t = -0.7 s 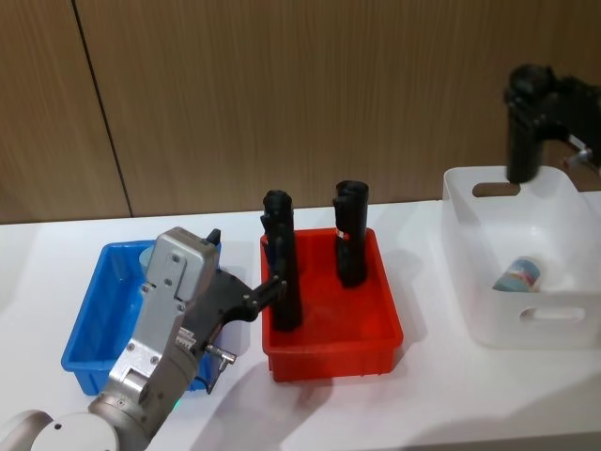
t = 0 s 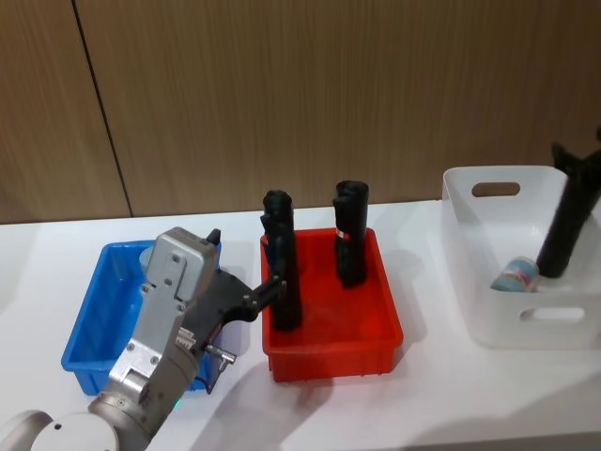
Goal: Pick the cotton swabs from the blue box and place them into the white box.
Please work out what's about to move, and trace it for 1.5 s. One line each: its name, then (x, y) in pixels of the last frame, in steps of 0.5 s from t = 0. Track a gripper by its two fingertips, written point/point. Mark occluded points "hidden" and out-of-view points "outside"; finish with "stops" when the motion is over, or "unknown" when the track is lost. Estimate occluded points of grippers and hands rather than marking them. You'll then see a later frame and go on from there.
black trash bag roll: (569, 217) (532, 226) (532, 251) (531, 251)
robot's right gripper: (556, 147)/(599, 131) (558, 157)/outside stops

